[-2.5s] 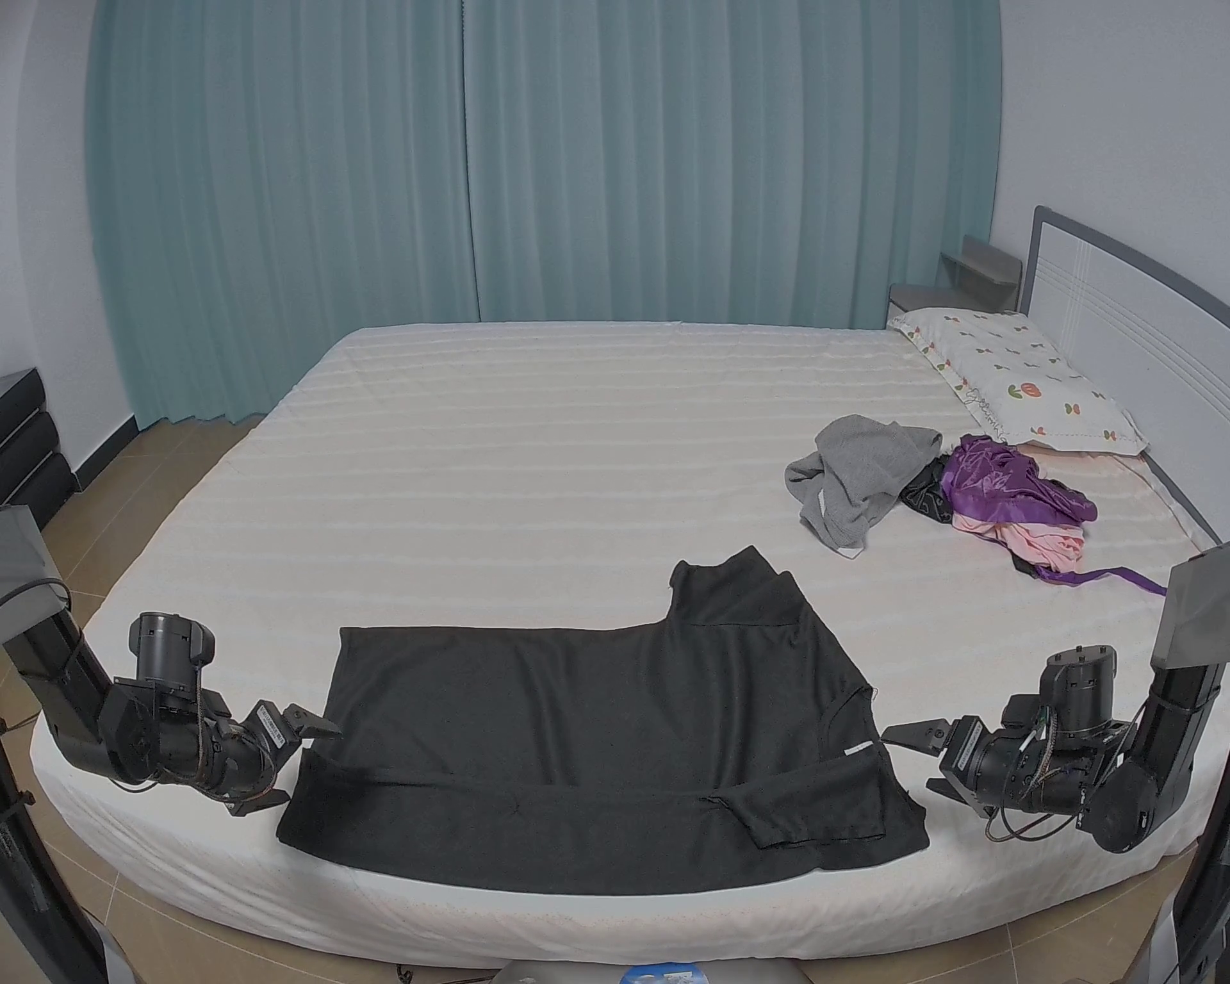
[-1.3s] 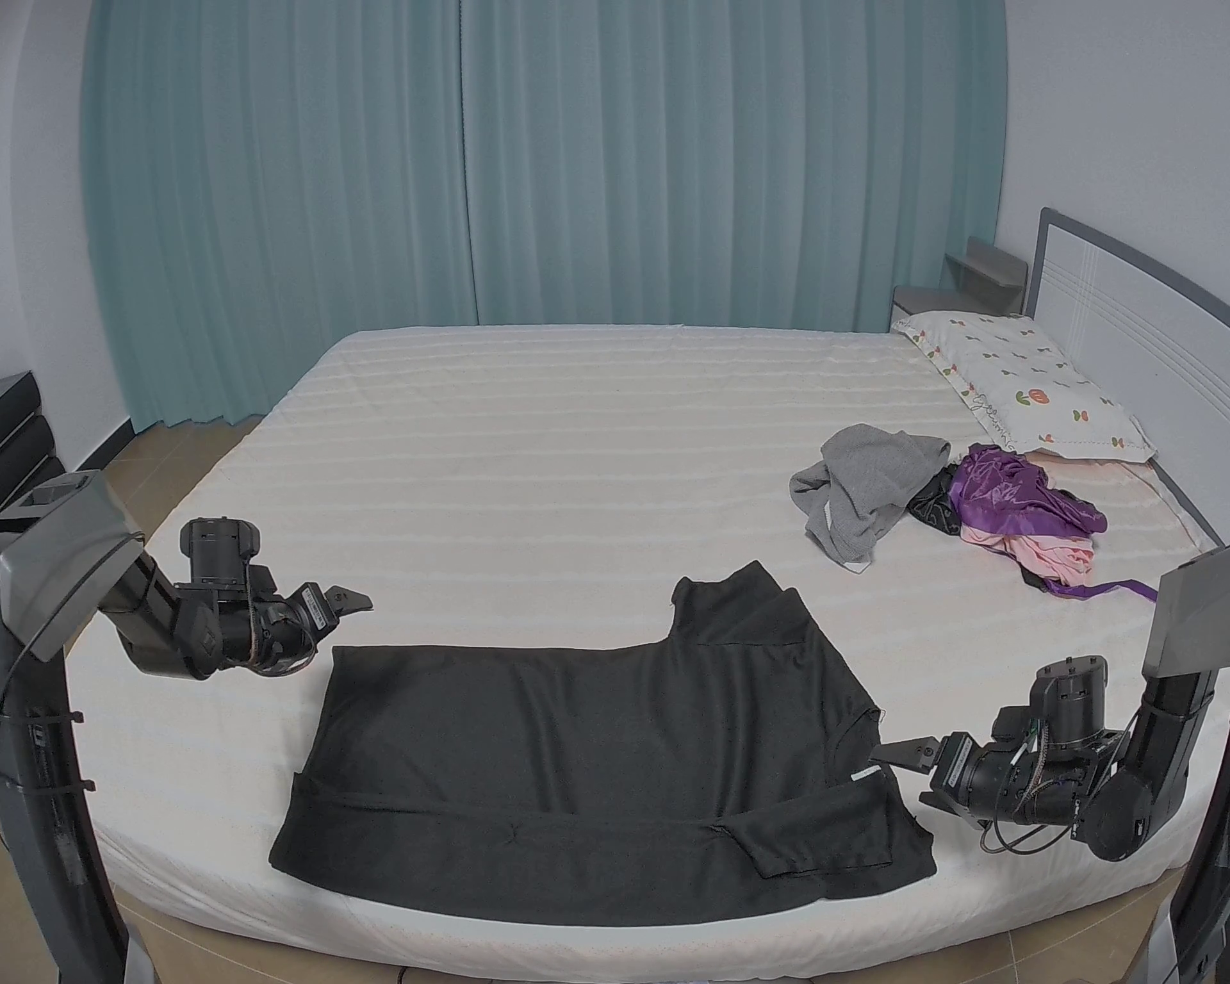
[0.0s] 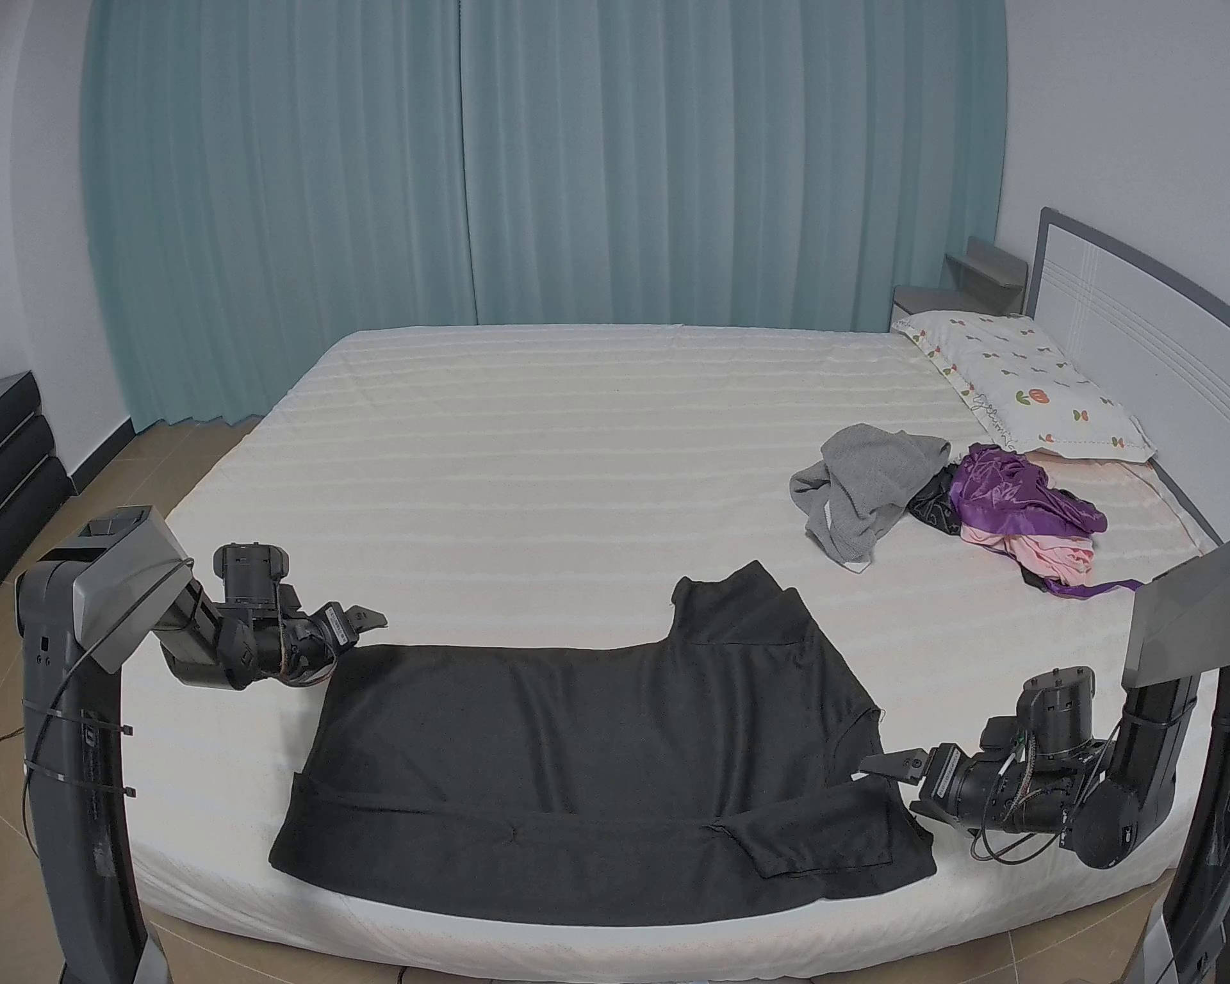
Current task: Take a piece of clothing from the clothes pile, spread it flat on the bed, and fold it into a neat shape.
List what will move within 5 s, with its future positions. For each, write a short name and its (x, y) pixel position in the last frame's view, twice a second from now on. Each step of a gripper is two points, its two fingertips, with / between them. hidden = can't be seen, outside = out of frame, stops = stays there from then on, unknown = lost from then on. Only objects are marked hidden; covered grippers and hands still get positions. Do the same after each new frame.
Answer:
robot's left gripper: (330, 659)/(382, 623) (359, 649)/(371, 641) (350, 645)/(353, 642) (346, 638)/(348, 636) (344, 644)/(347, 641) (344, 647)/(347, 645) (343, 645)/(346, 642) (335, 639)/(338, 637) (323, 624)/(326, 622) (310, 613)/(313, 610) (309, 610)/(312, 607)
robot's right gripper: (864, 766)/(913, 805) (864, 764)/(913, 803) (856, 708)/(903, 748) (818, 616)/(868, 655) (782, 570)/(836, 603) (764, 578)/(818, 605) (788, 590)/(795, 594) (796, 578)/(799, 579) (813, 564)/(816, 566) (812, 562)/(815, 564) (824, 574)/(827, 576)

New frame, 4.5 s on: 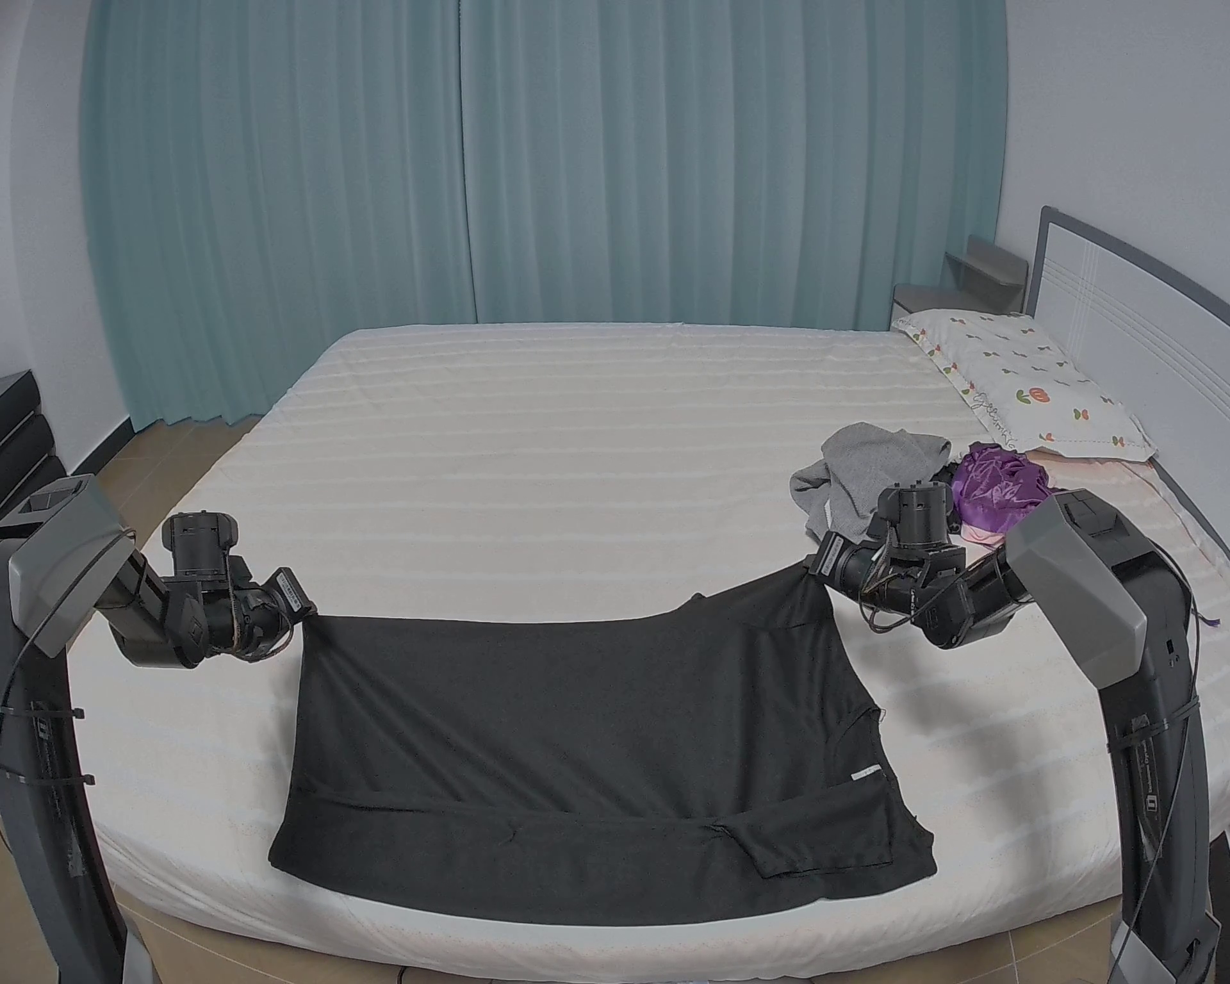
black T-shirt: (602, 757) (600, 755) (600, 761) (602, 773) (602, 786) (602, 798) stops
robot's left gripper: (310, 613)/(313, 610) (309, 610)/(312, 607) (311, 623)/(314, 620) (308, 642)/(311, 640) (304, 666)/(307, 664) (299, 695)/(303, 694) (302, 752)/(306, 750) (275, 764)/(337, 736) (295, 724)/(354, 688) (306, 733)/(356, 706) (321, 713)/(325, 711)
robot's right gripper: (812, 562)/(815, 564) (824, 574)/(827, 576) (833, 585)/(836, 587) (841, 612)/(844, 614) (855, 650)/(858, 652) (868, 677)/(871, 678) (871, 727)/(874, 728) (847, 720)/(898, 736) (833, 665)/(886, 696) stops

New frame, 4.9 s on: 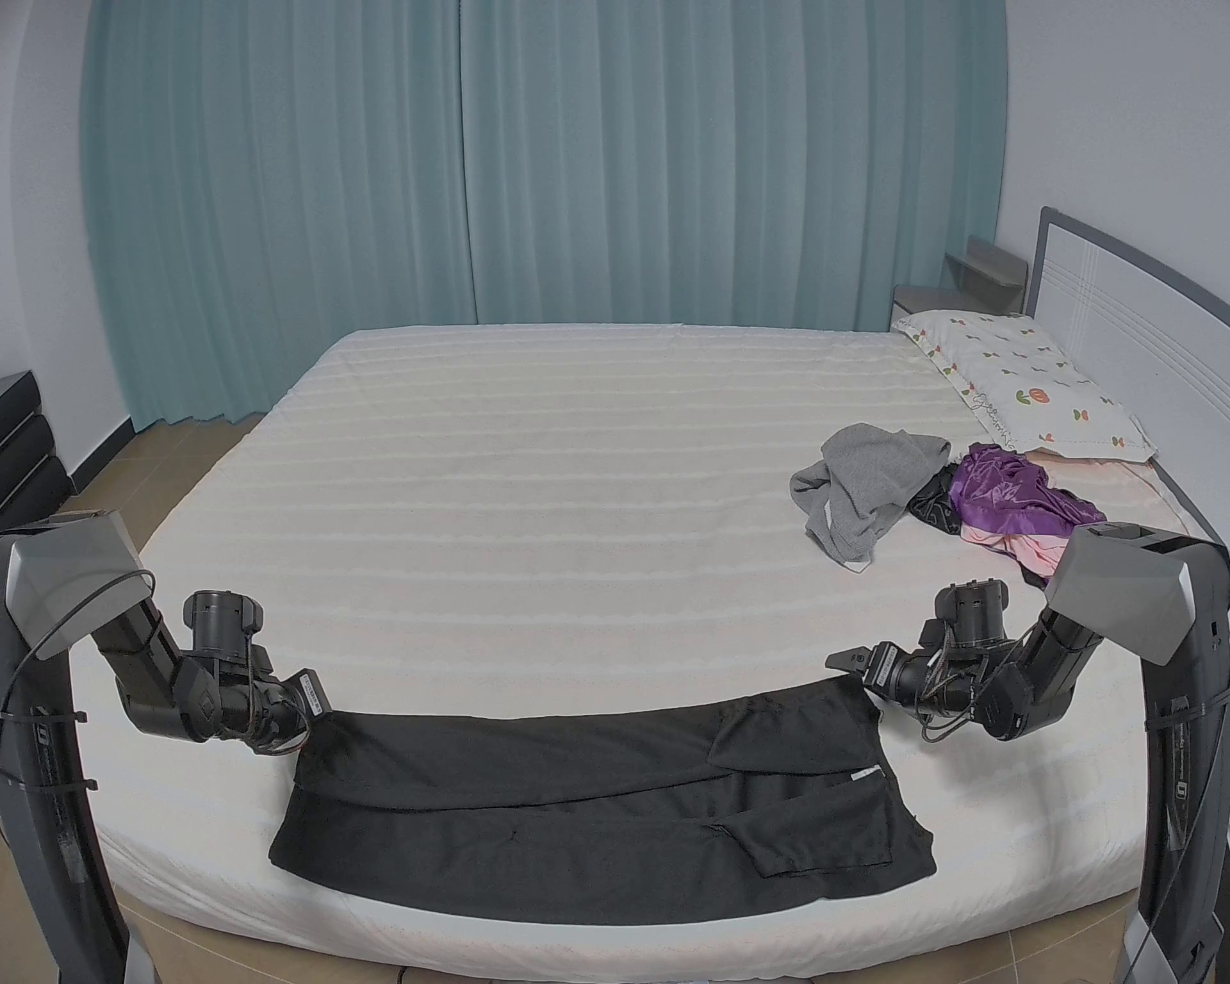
black T-shirt: (603, 807) (603, 807) (603, 805) (603, 804) (603, 797) (603, 785) stops
robot's left gripper: (325, 717)/(329, 715) (319, 715)/(322, 713) (316, 703)/(320, 701) (293, 721)/(345, 679) (277, 745)/(326, 693) (278, 796)/(333, 755) (271, 816)/(330, 779) (286, 818)/(289, 816) (277, 831)/(290, 825) (262, 827)/(324, 790) (266, 825)/(327, 787)
robot's right gripper: (830, 663)/(882, 695) (851, 675)/(854, 677) (860, 670)/(863, 672) (844, 646)/(891, 685) (875, 685)/(923, 730) (877, 718)/(922, 764) (875, 733)/(921, 778) (875, 741)/(922, 785) (852, 753)/(904, 796) (823, 765)/(878, 808) (831, 761)/(888, 796)

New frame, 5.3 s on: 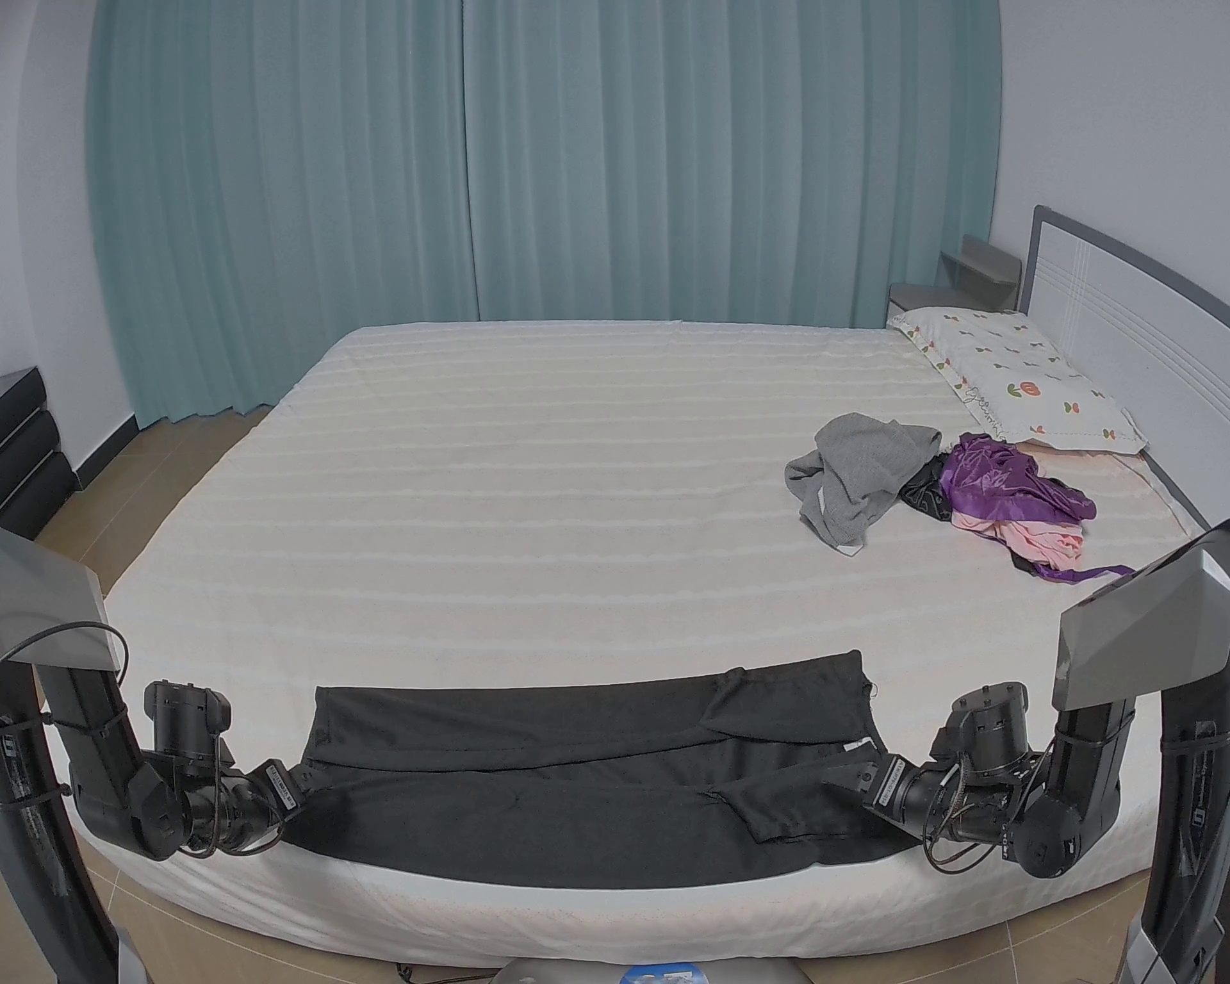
robot's left gripper: (267, 824)/(327, 784) (266, 820)/(326, 780) (267, 822)/(326, 782) (267, 820)/(326, 780) (266, 818)/(325, 778) (265, 792)/(320, 743) (275, 739)/(326, 688) (300, 736)/(355, 691) (301, 748)/(356, 709) (318, 734)/(322, 731) (313, 711)/(316, 709)
robot's right gripper: (828, 775)/(877, 805) (852, 802)/(856, 804) (859, 795)/(862, 797) (866, 811)/(870, 814) (851, 771)/(907, 801) (840, 705)/(893, 741) (824, 683)/(880, 719) (826, 694)/(881, 732) (827, 706)/(883, 744) (830, 706)/(887, 744) (814, 700)/(874, 741)

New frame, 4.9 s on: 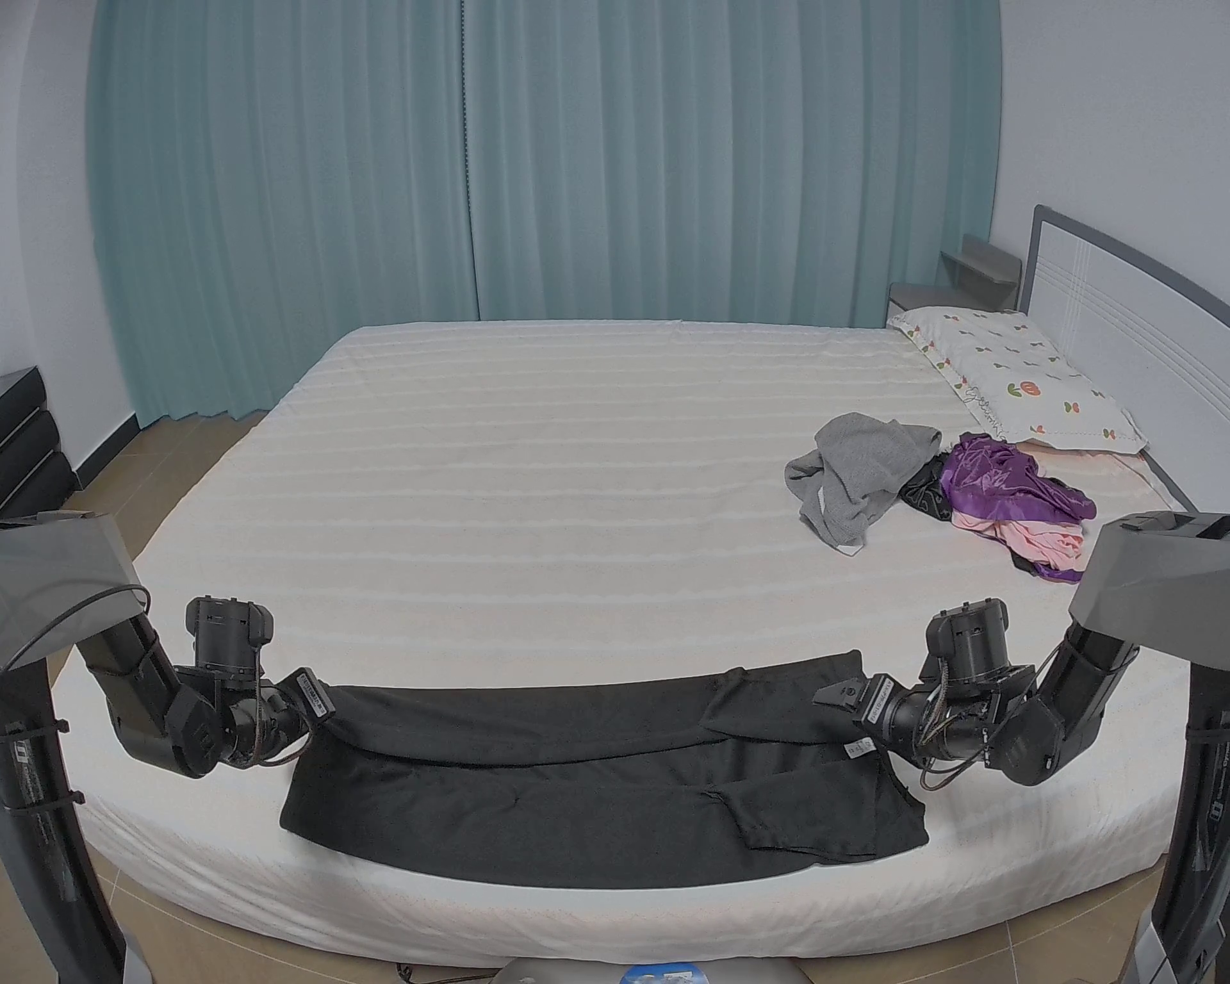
black T-shirt: (603, 776) (603, 776) (603, 776) (604, 776) (605, 775) (605, 775) (605, 775) (605, 772) (603, 757) (601, 743) (600, 737)
robot's left gripper: (313, 714)/(317, 712) (313, 705)/(316, 703) (313, 705)/(316, 703) (311, 703)/(315, 700) (308, 681)/(311, 678) (301, 711)/(315, 703) (284, 719)/(347, 678) (317, 704)/(320, 702) (310, 664)/(314, 662) (311, 606)/(314, 603) (316, 582)/(319, 578)
robot's right gripper: (820, 699)/(879, 740) (810, 693)/(870, 732) (824, 708)/(851, 723) (845, 702)/(849, 704) (849, 669)/(853, 671) (849, 677)/(853, 679) (845, 676)/(848, 679) (845, 676)/(848, 678) (846, 657)/(849, 660) (848, 604)/(851, 607) (845, 584)/(848, 587)

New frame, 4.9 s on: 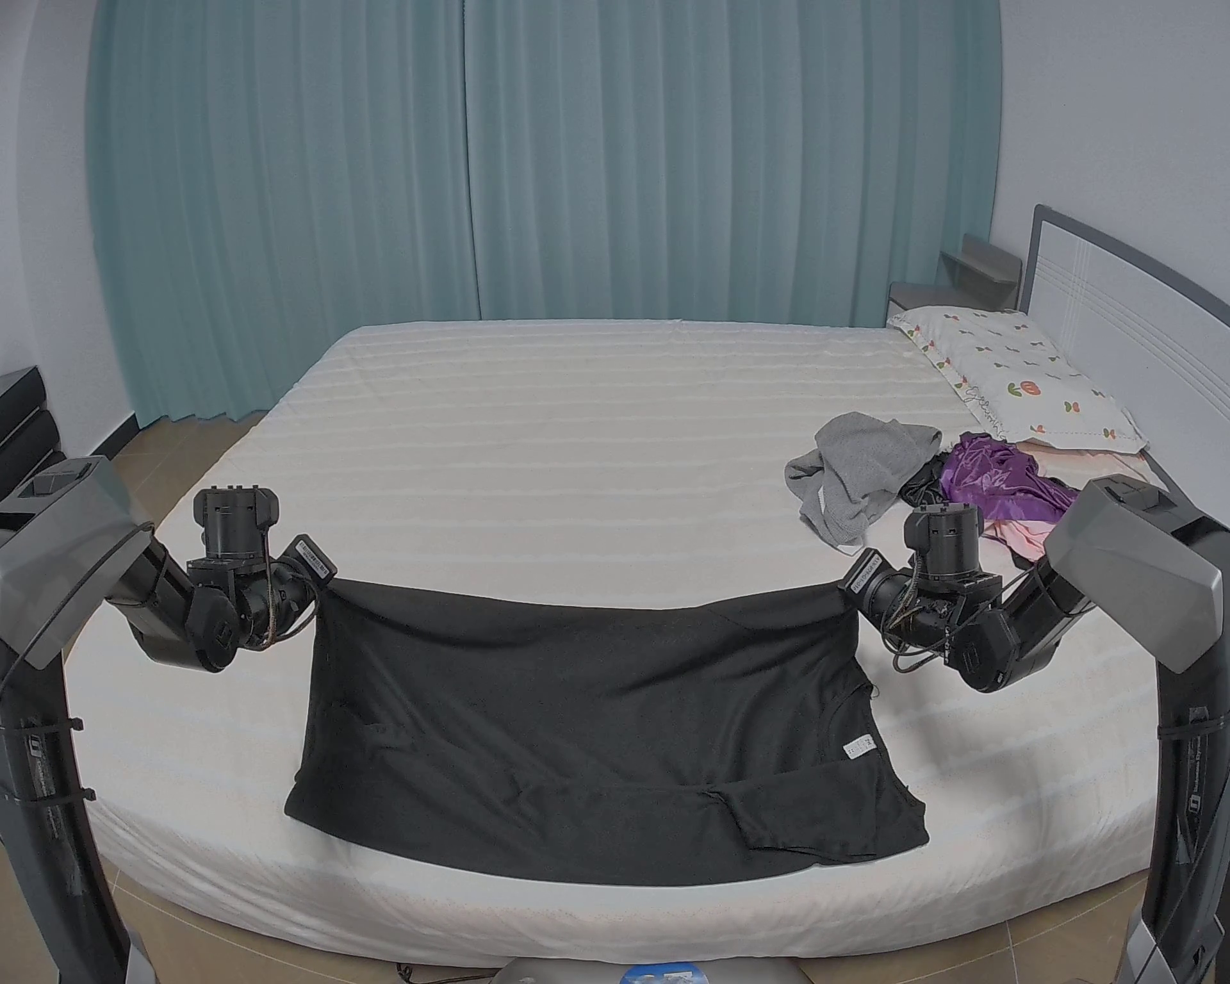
black T-shirt: (600, 734) (603, 748) (605, 769) (605, 772) (605, 775) (605, 775) (605, 774) (605, 772) (605, 769) (607, 752) (607, 739)
robot's left gripper: (316, 581)/(319, 578) (315, 613)/(318, 611) (299, 691)/(303, 689) (296, 727)/(306, 722) (272, 690)/(336, 656) (312, 686)/(367, 655) (337, 677)/(340, 675) (327, 679)/(336, 672) (287, 711)/(339, 661) (279, 769)/(333, 722) (283, 769)/(342, 735)
robot's right gripper: (846, 587)/(849, 590) (850, 606)/(853, 609) (858, 692)/(861, 694) (852, 725)/(869, 733) (837, 660)/(898, 695) (823, 653)/(881, 688) (851, 671)/(856, 675) (853, 665)/(870, 678) (863, 655)/(914, 700) (883, 679)/(929, 730) (879, 694)/(925, 743)

